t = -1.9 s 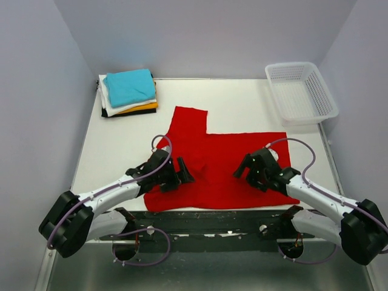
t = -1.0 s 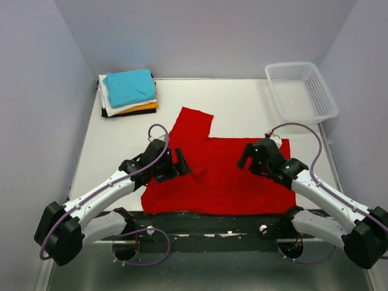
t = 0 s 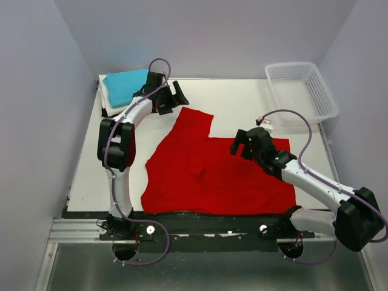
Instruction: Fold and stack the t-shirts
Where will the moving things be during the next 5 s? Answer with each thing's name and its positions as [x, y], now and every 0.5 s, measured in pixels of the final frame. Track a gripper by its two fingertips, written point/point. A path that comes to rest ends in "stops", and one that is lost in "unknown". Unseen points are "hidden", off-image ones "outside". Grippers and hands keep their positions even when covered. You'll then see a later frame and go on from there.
robot's left gripper: [173, 110]/[188, 103] [178, 115]/[191, 104] [174, 128]/[188, 117] [177, 136]/[193, 127] [180, 139]/[193, 134] [183, 142]/[186, 141] [185, 136]/[186, 136] [192, 138]/[192, 138] [186, 147]/[200, 148] [173, 137]/[190, 132] [181, 142]/[188, 138]
robot's right gripper: [231, 146]/[251, 151] [234, 145]/[253, 150] [235, 146]/[255, 152] [237, 147]/[256, 152] [237, 148]/[256, 153] [239, 150]/[258, 155] stops

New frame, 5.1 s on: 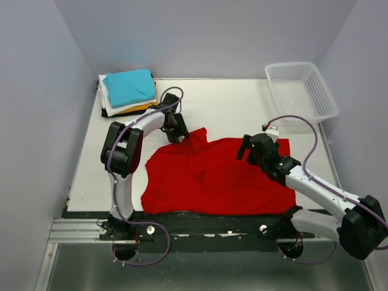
red t-shirt: [218, 175] [218, 175] [218, 173] [216, 169] [216, 170] [216, 171] [217, 172] [219, 175] [220, 178] [219, 183] [220, 185]
robot's left gripper: [181, 142]/[188, 139] [189, 142]/[189, 142] [190, 127]/[190, 127] [188, 103]/[188, 103] [186, 104]/[187, 104] [189, 110]/[189, 110] [191, 115]/[191, 115] [195, 141]/[195, 141] [192, 153]/[192, 153] [183, 169]/[183, 169] [181, 169]/[181, 169]
robot's right gripper: [239, 151]/[259, 156] [239, 152]/[259, 156] [242, 149]/[262, 154] [254, 137]/[274, 146] [264, 130]/[280, 140] [273, 138]/[282, 145] [279, 142]/[279, 143] [280, 143]/[280, 143] [283, 148]/[284, 148] [285, 155]/[286, 156] [286, 158]/[288, 159]

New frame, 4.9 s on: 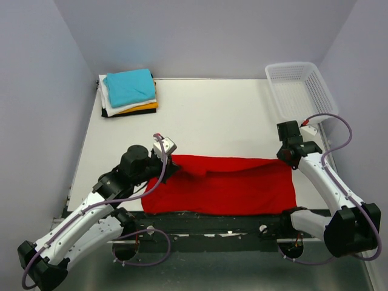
red t-shirt: [219, 185] [220, 185] [220, 185] [228, 178] [226, 159] [225, 160] [221, 160] [211, 163] [209, 165] [209, 164] [210, 161]
robot's left gripper: [180, 167]/[180, 167] [178, 181]/[187, 190] [181, 174]/[199, 184] [184, 178]/[199, 171] [191, 131]/[204, 121] [191, 113]/[206, 107] [183, 151]/[199, 144] [196, 134]/[211, 125] [201, 132]/[215, 122] [192, 121]/[208, 113] [165, 173]/[181, 165]
robot's right gripper: [286, 157]/[287, 158] [285, 154]/[298, 164] [266, 145]/[284, 156] [242, 157]/[259, 165] [238, 156]/[255, 165] [250, 155]/[269, 164] [225, 179]/[244, 184] [200, 198]/[218, 198] [200, 190]/[220, 189] [210, 154]/[231, 159] [205, 137]/[223, 140]

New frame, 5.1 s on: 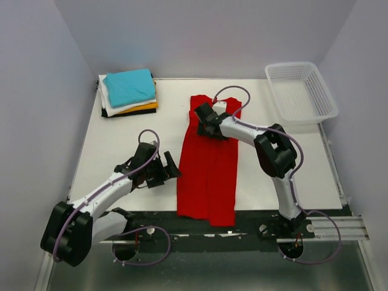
red t-shirt: [210, 160] [209, 144] [210, 137] [211, 137] [212, 138] [209, 144] [208, 145] [207, 134] [208, 129] [208, 126] [208, 126]
robot's left gripper: [165, 181]/[181, 173] [166, 183]/[183, 178] [175, 186]/[185, 182] [184, 183]/[184, 183] [187, 191]/[188, 191] [186, 199]/[186, 199] [189, 200]/[189, 200] [190, 154]/[190, 154] [185, 131]/[185, 131] [178, 125]/[194, 120] [171, 163]/[188, 157]
robot's right gripper: [204, 133]/[223, 136] [203, 112]/[221, 114] [210, 119]/[230, 119] [223, 152]/[242, 156] [225, 190]/[241, 192] [236, 198]/[237, 198] [232, 191]/[233, 191] [229, 144]/[229, 144] [229, 128]/[230, 128] [222, 120]/[237, 124] [228, 144]/[245, 151]

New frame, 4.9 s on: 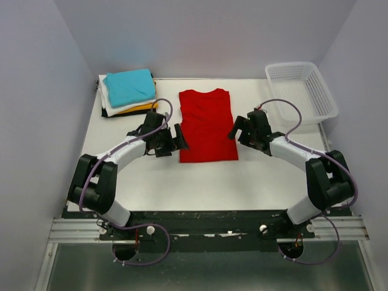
red t-shirt: [208, 126] [208, 126] [208, 126] [210, 137] [214, 160] [215, 151] [216, 140] [215, 136] stops
robot's left gripper: [172, 153]/[189, 147] [179, 163]/[185, 160] [184, 160]/[184, 160] [189, 174]/[189, 174] [186, 204]/[186, 204] [188, 181]/[189, 181] [185, 136]/[185, 136] [184, 119]/[184, 119] [181, 117]/[183, 116] [178, 120]/[194, 113] [196, 142]/[210, 137]
robot's right gripper: [229, 136]/[246, 142] [227, 150]/[242, 157] [230, 152]/[237, 156] [235, 169]/[235, 169] [244, 198]/[244, 198] [246, 167]/[246, 167] [248, 130]/[249, 130] [245, 115]/[245, 115] [235, 115]/[237, 116] [225, 107]/[240, 115] [216, 132]/[226, 140]

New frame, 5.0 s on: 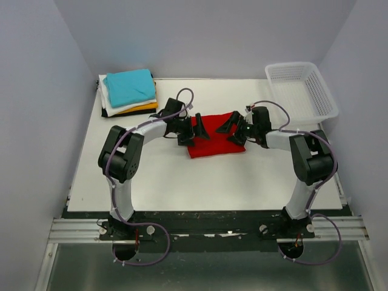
red t-shirt: [215, 135] [216, 145] [217, 150] [219, 149] [218, 146] [198, 125] [177, 101] [155, 78] [149, 68] [138, 76] [132, 82]
robot's left gripper: [195, 144]/[209, 138] [191, 158]/[204, 153] [183, 153]/[200, 148] [191, 153]/[200, 150] [197, 149]/[198, 149] [183, 114]/[184, 114] [154, 81]/[154, 81] [139, 60]/[140, 60] [133, 55]/[134, 55] [118, 67]/[118, 67] [98, 82]/[116, 77]
robot's right gripper: [216, 132]/[226, 140] [221, 147]/[232, 154] [232, 138]/[245, 145] [239, 140]/[252, 147] [242, 141]/[256, 148] [243, 142]/[259, 149] [243, 144]/[259, 151] [244, 144]/[261, 152] [246, 144]/[262, 152] [245, 146]/[261, 155] [245, 147]/[262, 155]

